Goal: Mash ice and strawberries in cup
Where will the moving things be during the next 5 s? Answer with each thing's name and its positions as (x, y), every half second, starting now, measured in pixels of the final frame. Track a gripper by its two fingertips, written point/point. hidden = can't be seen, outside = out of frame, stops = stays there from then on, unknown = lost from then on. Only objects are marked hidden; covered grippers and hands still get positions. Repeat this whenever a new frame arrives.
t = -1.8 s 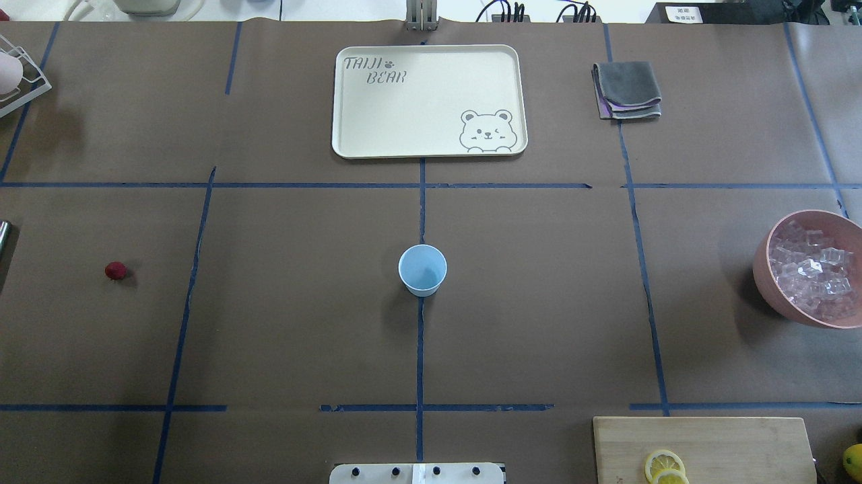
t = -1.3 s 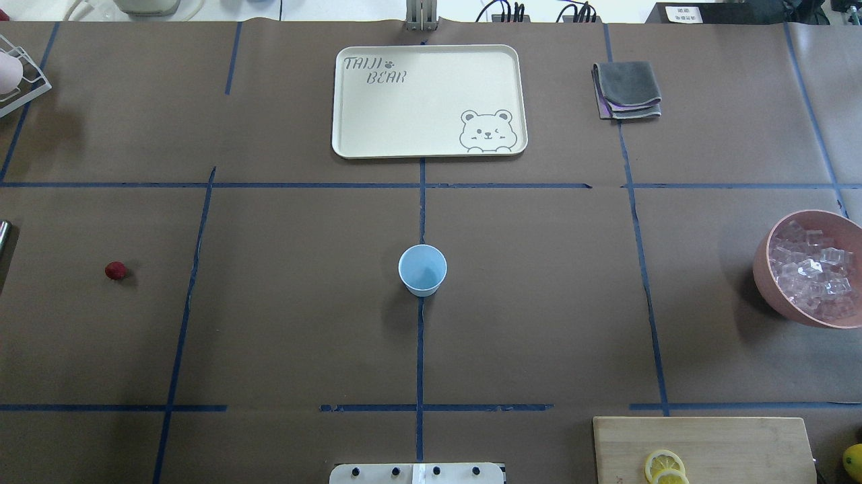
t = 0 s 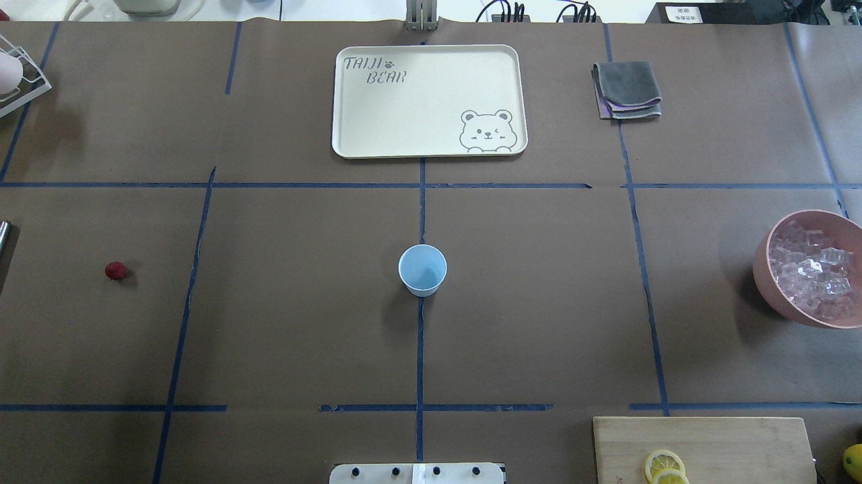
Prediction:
robot's right gripper: outside outside outside outside (837, 263)/outside (828, 280)/outside (819, 288)/outside (818, 289)/(857, 279) (817, 289)/(856, 280) (820, 291)/(851, 284) (827, 290)/(840, 287)

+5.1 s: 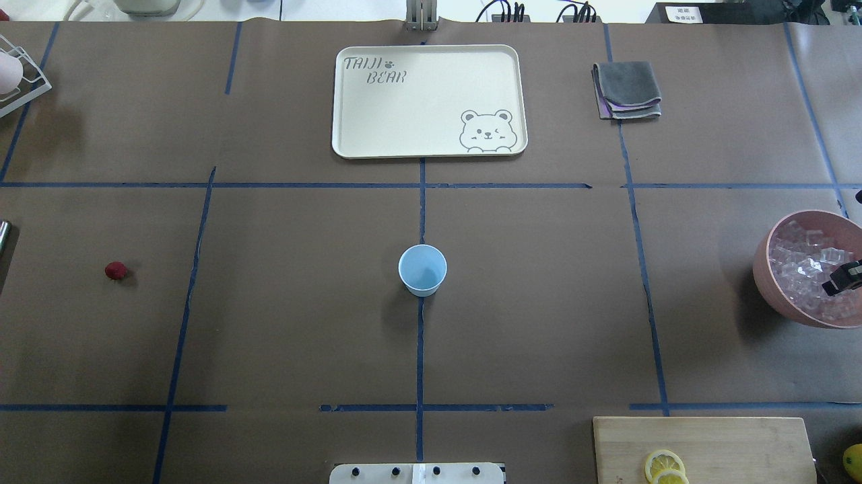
clear ice cube: (836, 288) (822, 285) (720, 259) (556, 257) (439, 256) (418, 257) (423, 270) (420, 279) stops
robot's right gripper: (828, 290)/(841, 287) (825, 289)/(838, 285) (724, 258)/(737, 257) (532, 259)/(547, 260) (417, 253)/(432, 258) (405, 253)/(419, 258) (404, 254)/(427, 263) (399, 253)/(432, 265) (456, 234)/(506, 254) (598, 221)/(647, 236) (744, 231)/(795, 242)

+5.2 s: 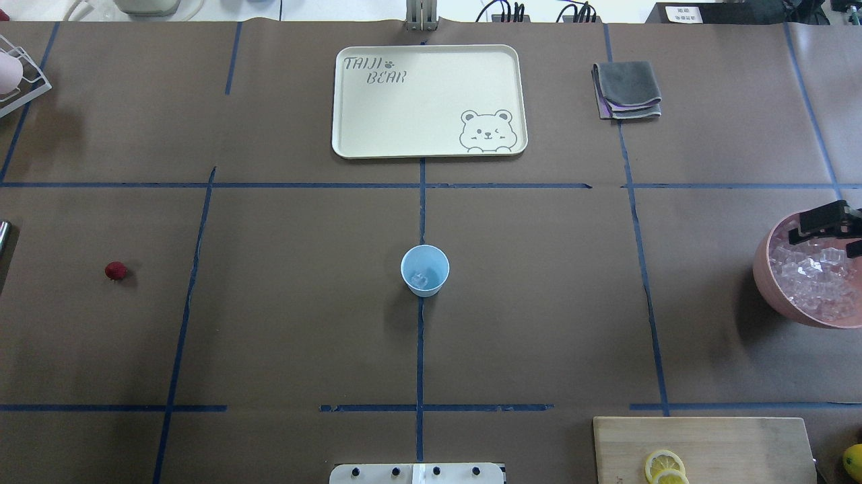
clear ice cube: (831, 257) (831, 257) (831, 257) (831, 257) (831, 257) (831, 257) (835, 249) (838, 240) (842, 232) (814, 202) (665, 197)
robot's right gripper: (794, 240)/(847, 252) (823, 237)/outside (820, 230)/outside (810, 238)/outside (810, 243)/outside (810, 246)/(856, 262) (815, 250)/(844, 260) (815, 253)/(831, 259) (826, 231)/(841, 238) (799, 196)/(813, 203) (649, 190)/(663, 198)

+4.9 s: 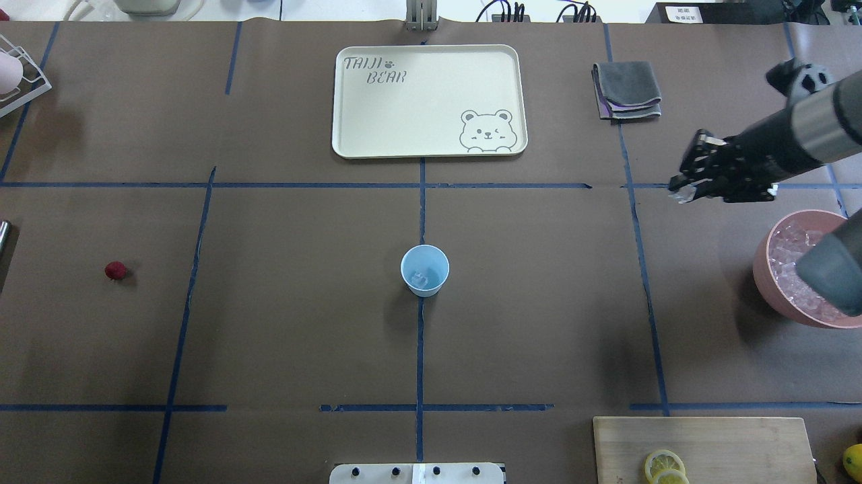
clear ice cube: (684, 194) (525, 220) (442, 242) (434, 263) (428, 278) stops
robot's right gripper: (668, 187)/(682, 196) (506, 213)/(519, 222) (435, 237)/(448, 246) (427, 256)/(440, 265) (422, 253)/(446, 269) (490, 212)/(536, 245) (664, 210)/(715, 233) (786, 240)/(838, 249) (801, 253)/(851, 260) (794, 257)/(844, 263) (785, 264)/(834, 269)

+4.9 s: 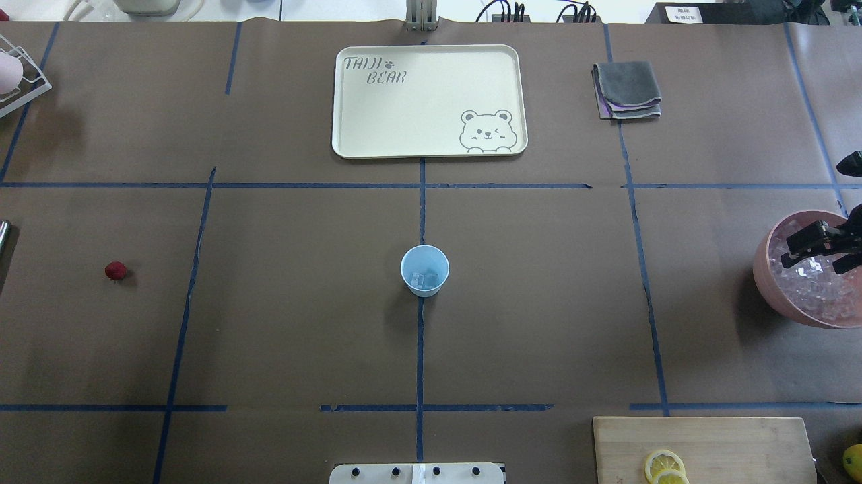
clear ice cube: (810, 269) (810, 269) (779, 247) (745, 221) (611, 211) (462, 247) (422, 269) stops
robot's left gripper: outside outside outside outside outside outside outside outside outside outside/(5, 250) (42, 272)/(92, 269)
robot's right gripper: (785, 263)/(834, 269) (788, 268)/(826, 272) (790, 263)/(805, 265) (758, 226)/(773, 230) (597, 209)/(611, 217) (438, 246)/(452, 255) (414, 263)/(428, 271) (413, 263)/(429, 272) (405, 244)/(446, 270) (524, 183)/(572, 215) (645, 176)/(695, 200)

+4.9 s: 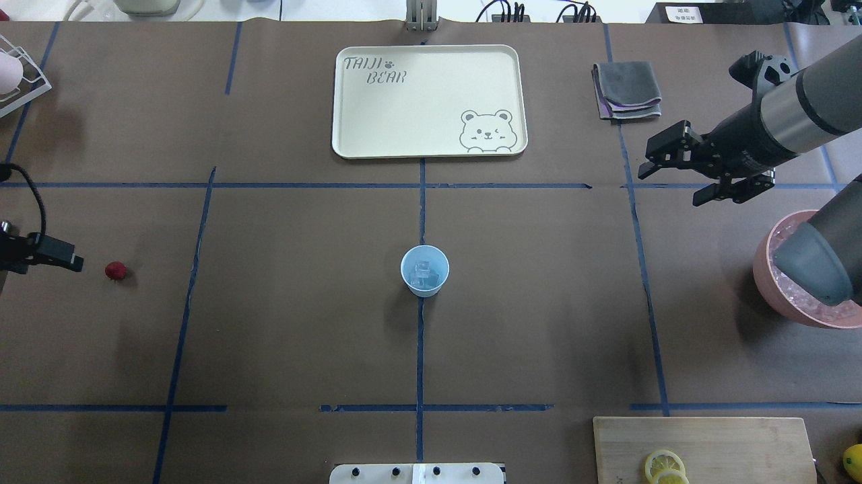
red strawberry: (117, 270) (117, 270) (117, 270) (117, 270) (117, 270) (123, 265) (198, 252) (320, 251) (408, 262) (419, 266) (422, 276)
robot's left gripper: (33, 269)/(83, 267) (87, 279)/(137, 276) (96, 274)/(146, 271) (97, 274)/(146, 271) (100, 276)/(142, 273) (120, 274)/(137, 273) (186, 244)/(202, 241) (347, 263)/(364, 256) (408, 266)/(425, 259) (415, 267)/(433, 260) (402, 267)/(443, 251)
robot's right gripper: (639, 175)/(689, 200) (660, 185)/(710, 207) (664, 190)/(714, 211) stops

